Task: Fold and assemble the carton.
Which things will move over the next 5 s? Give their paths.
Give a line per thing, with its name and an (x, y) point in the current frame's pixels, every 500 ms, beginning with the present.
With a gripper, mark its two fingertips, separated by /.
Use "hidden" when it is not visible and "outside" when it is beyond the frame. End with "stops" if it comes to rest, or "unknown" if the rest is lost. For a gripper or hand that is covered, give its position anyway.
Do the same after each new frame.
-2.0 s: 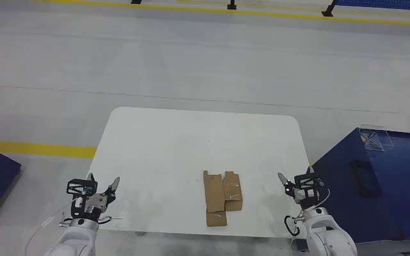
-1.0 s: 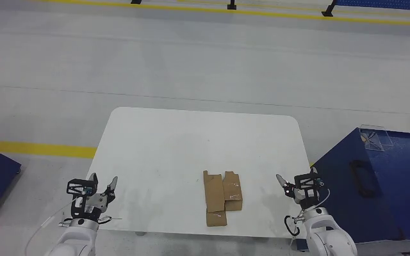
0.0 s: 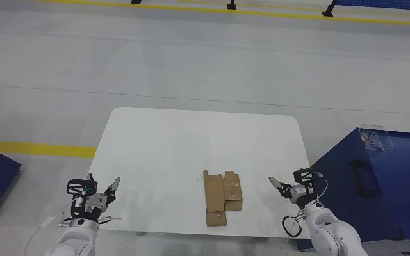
brown cardboard carton: (222, 196) (222, 196) (222, 196) (221, 197) (219, 198) (218, 198) (216, 199) (211, 200) (204, 202) (206, 169) (246, 159)
robot's right gripper: (268, 179)/(300, 172) (250, 183)/(258, 189) (239, 187)/(247, 192) (230, 188)/(240, 192) (236, 183)/(241, 186) (232, 189)/(242, 191) (226, 191)/(237, 193) (223, 190)/(229, 192) (217, 195)/(219, 195) (222, 170)/(222, 170) (266, 167)/(266, 167)

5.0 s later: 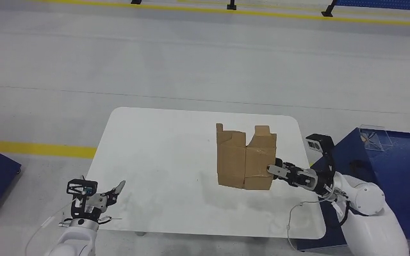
brown cardboard carton: (246, 159) (246, 160) (245, 159) (307, 182) (304, 155) (300, 128) (301, 122) (304, 121) (317, 116) (342, 108) (284, 142)
robot's right gripper: (266, 167)/(266, 167) (266, 167)/(266, 167) (266, 167)/(266, 167) (325, 175)/(324, 175) (263, 157)/(263, 157) (280, 140)/(280, 140) (341, 153)/(340, 153) (298, 152)/(297, 152) (339, 138)/(339, 138) (359, 130)/(360, 129) (290, 167)/(291, 167)

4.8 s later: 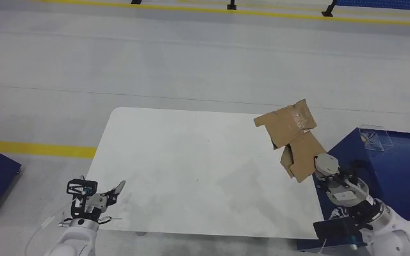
brown cardboard carton: (295, 138) (269, 148) (336, 127) (256, 157) (261, 149) (287, 148) (270, 144) (257, 144) (242, 158) (223, 181) (206, 205)
robot's left gripper: (84, 176)/(126, 182) (84, 176)/(126, 182) (84, 176)/(126, 182) (84, 176)/(126, 182) (84, 176)/(126, 182) (84, 176)/(126, 182) (84, 176)/(126, 182) (84, 176)/(126, 182) (84, 176)/(126, 182) (140, 186)/(152, 176) (183, 212)/(180, 212)
robot's right gripper: (312, 158)/(313, 157) (287, 166)/(288, 166) (341, 153)/(342, 153) (273, 176)/(273, 175) (281, 173)/(281, 172) (318, 151)/(317, 151) (271, 161)/(271, 161) (282, 152)/(281, 152) (260, 175)/(260, 174) (239, 191)/(238, 191) (225, 211)/(224, 211)

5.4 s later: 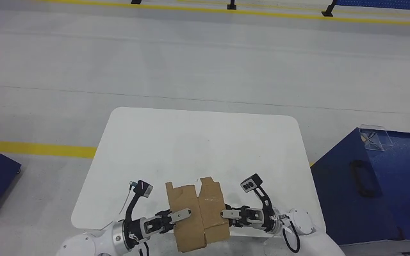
brown cardboard carton: (198, 214) (207, 204) (216, 193) (225, 183) (223, 180) (221, 176) (216, 207) (213, 216) (212, 215) (217, 209) (222, 206)
robot's left gripper: (190, 212)/(190, 211) (190, 209)/(190, 209) (187, 174)/(187, 174) (212, 180)/(211, 179) (212, 178)/(212, 178) (163, 152)/(133, 149) (189, 163)/(165, 166) (213, 180)/(202, 174) (212, 186)/(198, 174) (192, 171)/(193, 172) (176, 187)/(205, 196)
robot's right gripper: (220, 213)/(220, 214) (227, 210)/(215, 216) (252, 227)/(232, 194) (251, 224)/(229, 194) (233, 205)/(229, 200) (233, 194)/(233, 193) (222, 218)/(222, 218) (221, 228)/(221, 228) (223, 225)/(223, 225) (225, 219)/(225, 218) (236, 209)/(236, 209)

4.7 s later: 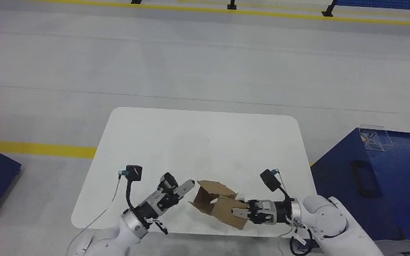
brown cardboard carton: (220, 204) (223, 207) (218, 204) (213, 202) (211, 199) (221, 193) (227, 182) (227, 171) (225, 172) (224, 171) (222, 171)
robot's left gripper: (176, 176)/(194, 182) (182, 190)/(212, 204) (197, 194)/(218, 205) (210, 200)/(210, 200) (210, 185)/(210, 185) (231, 193)/(231, 193) (231, 190)/(231, 190) (239, 185)/(239, 185) (235, 179)/(235, 179) stops
robot's right gripper: (231, 211)/(231, 211) (234, 214)/(234, 214) (228, 222)/(228, 221) (231, 221)/(230, 216) (267, 202)/(254, 179) (273, 175)/(263, 165) (276, 170)/(266, 162) (262, 167)/(269, 161) (242, 188)/(254, 176) (245, 183)/(255, 170) (243, 180)/(255, 168)

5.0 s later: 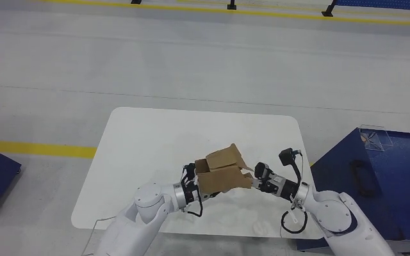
brown cardboard carton: (222, 171) (229, 184) (227, 182) (227, 180) (228, 181) (225, 177) (217, 170) (214, 169) (211, 170) (217, 173) (218, 179)
robot's left gripper: (232, 178)/(232, 178) (239, 190)/(239, 190) (233, 187)/(233, 187) (235, 188)/(235, 188) (237, 189)/(237, 189) (233, 183)/(234, 182) (225, 173)/(225, 173) (225, 175)/(225, 175) (225, 176)/(225, 176) (229, 181)/(229, 181) (226, 180)/(226, 180)
robot's right gripper: (243, 180)/(255, 168) (243, 172)/(259, 164) (251, 165)/(262, 157) (252, 167)/(263, 160) (239, 173)/(252, 166) (242, 169)/(254, 163) (251, 173)/(263, 165) (236, 173)/(250, 166) (228, 176)/(242, 167) (237, 164)/(251, 158) (234, 172)/(248, 165)

